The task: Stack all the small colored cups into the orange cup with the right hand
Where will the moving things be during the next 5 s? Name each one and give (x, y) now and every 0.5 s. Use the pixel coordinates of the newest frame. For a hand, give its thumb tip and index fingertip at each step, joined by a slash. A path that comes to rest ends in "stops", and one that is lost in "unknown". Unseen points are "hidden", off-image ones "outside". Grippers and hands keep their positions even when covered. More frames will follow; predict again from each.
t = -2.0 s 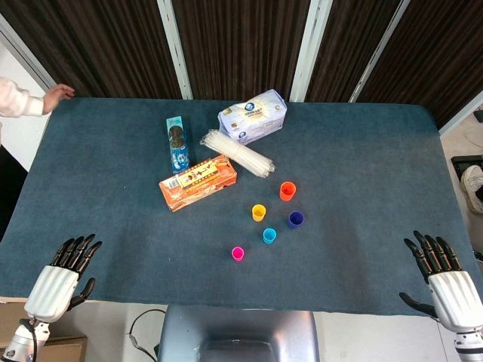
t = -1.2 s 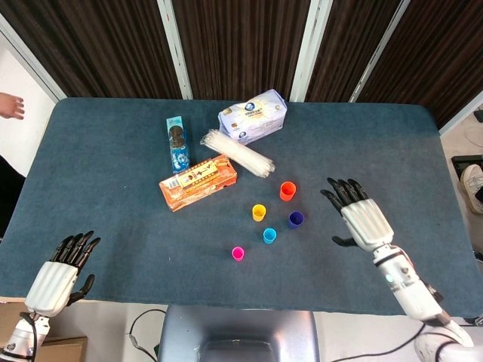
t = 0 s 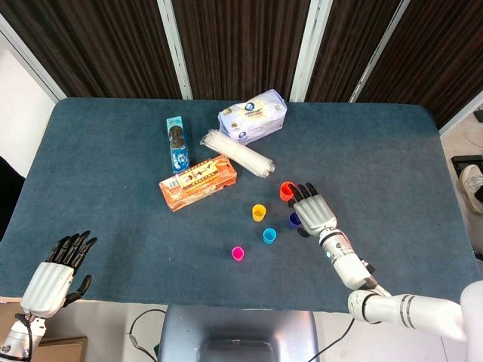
dark purple cup: (295, 220) (295, 219) (294, 181) (289, 186) (288, 190) (288, 190) (288, 190) hidden (288, 190) stops
yellow cup: (259, 213) (259, 213) (259, 213) (259, 213) (259, 213) (259, 213) (259, 213) (267, 192) (289, 183) (288, 189) (288, 189)
left robot hand: (89, 275)/(97, 238) (95, 279)/(103, 242) (97, 279)/(106, 243) (94, 278)/(103, 241) (91, 275)/(99, 238) stops
right robot hand: (297, 229)/(289, 205) (297, 225)/(291, 208) (295, 189)/(293, 170) (291, 192)/(288, 173) (284, 203)/(278, 169) (266, 217)/(254, 188) (260, 219)/(254, 200) (268, 199)/(264, 183) (289, 190)/(287, 173) (287, 198)/(281, 169) (281, 229)/(266, 197)

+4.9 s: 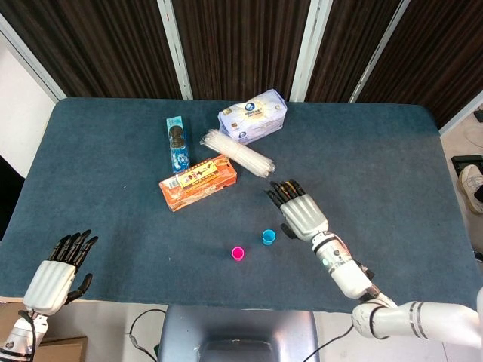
light blue cup: (269, 238) (269, 238) (267, 238) (273, 208) (290, 180) (288, 183) hidden (288, 189) (288, 189) (288, 189) hidden
pink cup: (238, 253) (238, 253) (238, 253) (238, 253) (238, 253) (238, 253) (238, 253) (238, 253) (238, 253) (241, 246) (257, 201)
right robot hand: (281, 225)/(266, 192) (280, 245)/(263, 219) (270, 244)/(262, 228) (275, 215)/(270, 200) (290, 187)/(288, 171) (288, 192)/(285, 172) (278, 213)/(268, 181) (257, 259)/(237, 230) (244, 259)/(232, 242) (246, 251)/(238, 238) (259, 209)/(255, 193)

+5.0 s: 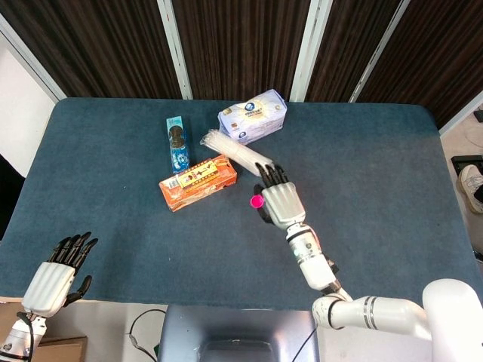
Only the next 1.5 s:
pink cup: (257, 201) (275, 191) (287, 185) (288, 187)
right robot hand: (259, 209)/(255, 193) (277, 198)/(275, 181) (290, 192)/(288, 175) (291, 194)/(290, 176)

